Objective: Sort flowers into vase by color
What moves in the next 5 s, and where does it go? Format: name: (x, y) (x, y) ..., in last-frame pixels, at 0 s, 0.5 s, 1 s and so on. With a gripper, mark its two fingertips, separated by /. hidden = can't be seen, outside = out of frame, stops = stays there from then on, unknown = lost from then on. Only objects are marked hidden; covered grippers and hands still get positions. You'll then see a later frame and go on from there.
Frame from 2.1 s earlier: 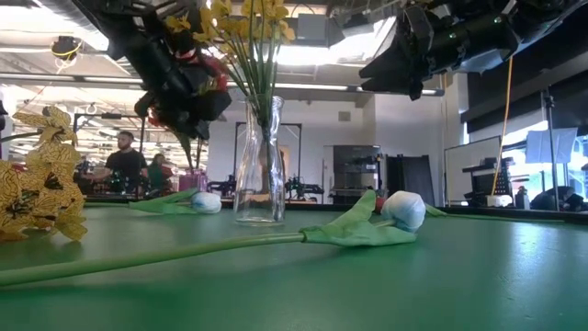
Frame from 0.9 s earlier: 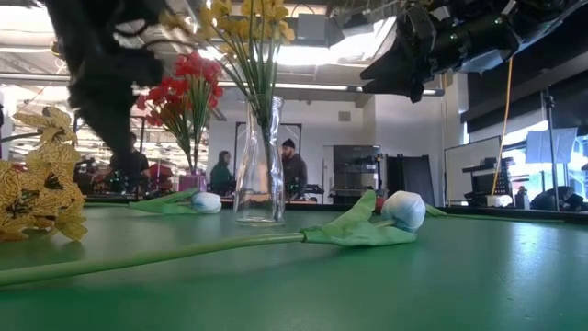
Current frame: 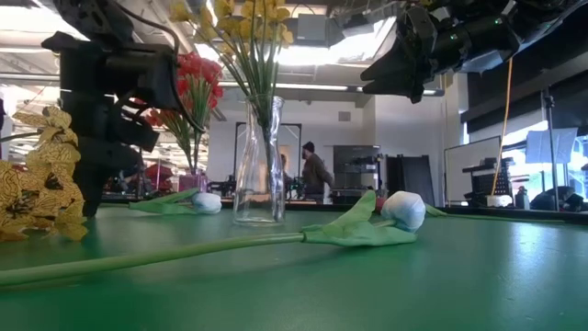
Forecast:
pale blue-white tulip: (161, 203) (153, 200) (119, 106) (92, 30) hidden hidden hidden hidden hidden hidden hidden
robot's left gripper: (89, 210)/(94, 219) (98, 206)/(98, 206) (137, 78)/(137, 78) outside outside outside outside outside outside outside outside
robot's right gripper: (362, 77)/(364, 90) (362, 76)/(364, 89) (362, 70)/(363, 84) outside/(355, 9) outside outside outside outside outside outside outside

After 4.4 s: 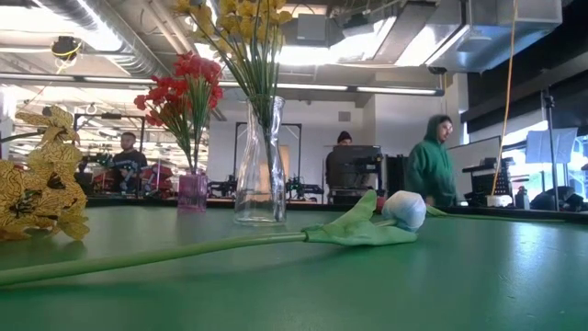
pale blue-white tulip: hidden hidden hidden hidden hidden hidden (290, 39) (281, 48) (279, 64) (282, 79) (284, 85)
robot's left gripper: outside outside outside outside outside outside (160, 9)/outside (161, 12)/outside (161, 12)/outside (161, 14)/outside (156, 23)/(158, 6)
robot's right gripper: outside outside outside outside outside outside (293, 3)/(293, 3) (277, 41)/(278, 42) (270, 45)/(270, 46) (278, 62)/(281, 72) (331, 63)/(327, 82)

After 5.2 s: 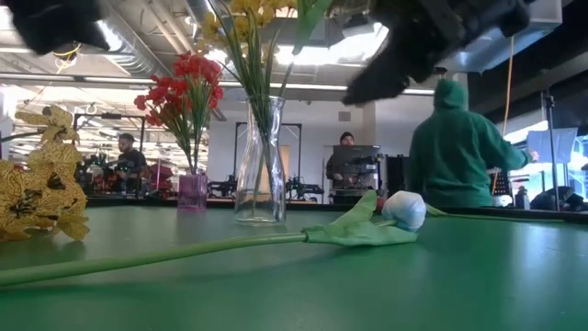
yellow flower bunch: (35, 182) (36, 183) (37, 184) (61, 106) (129, 5) hidden hidden hidden hidden hidden hidden
robot's left gripper: (111, 53)/(103, 28) outside outside outside outside outside outside outside outside outside outside
robot's right gripper: (354, 88)/(348, 103) (379, 102)/(372, 111) (377, 100)/(370, 109) (389, 18)/(371, 49) outside outside outside outside outside outside outside

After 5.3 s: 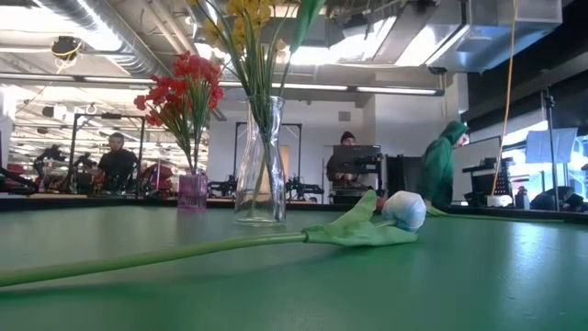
pale blue-white tulip: (262, 240) (262, 240) (262, 240) (262, 240) (262, 240) (262, 240) (262, 240) (262, 240) (262, 240) (259, 236) (255, 230)
yellow flower bunch: hidden hidden (299, 41) (295, 52) (292, 64) (291, 70) stops
robot's left gripper: outside (125, 16)/(129, 4) outside (204, 52)/(198, 35) (211, 57)/(206, 41) (212, 58)/(207, 43) (211, 59)/(207, 43) (186, 59)/(177, 35) (265, 157)/(278, 134) (251, 256)/(270, 266) (229, 218)/(230, 218)
robot's right gripper: outside (348, 16)/(348, 18) (317, 8)/(316, 10) (293, 18)/(292, 20) (287, 41)/(285, 47) (305, 39)/(297, 63) (337, 33)/(325, 64) (403, 64)/(391, 87) (410, 58)/(399, 82) stops

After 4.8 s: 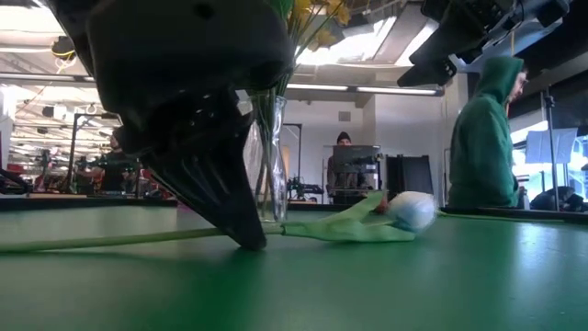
pale blue-white tulip: (255, 230) hidden hidden hidden hidden hidden hidden hidden hidden hidden (292, 23)
robot's left gripper: (249, 259)/(251, 260) outside outside outside outside outside outside outside outside outside outside
robot's right gripper: (411, 60)/(400, 83) (416, 32)/(407, 57) outside outside outside outside outside outside outside outside outside

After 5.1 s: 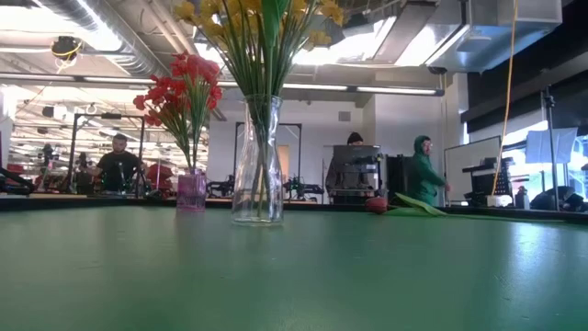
pale blue-white tulip: (292, 23) (287, 38) (283, 51) (284, 63) (289, 74) (291, 79) stops
clear glass vase: (259, 163) (259, 163) (259, 163) (264, 163) (271, 163) stops
robot's right gripper: outside outside outside (298, 4)/(298, 5) outside/(301, 5) outside/(319, 7) outside outside (472, 67)/(464, 79) (438, 155)/(450, 157) (428, 195)/(438, 193)

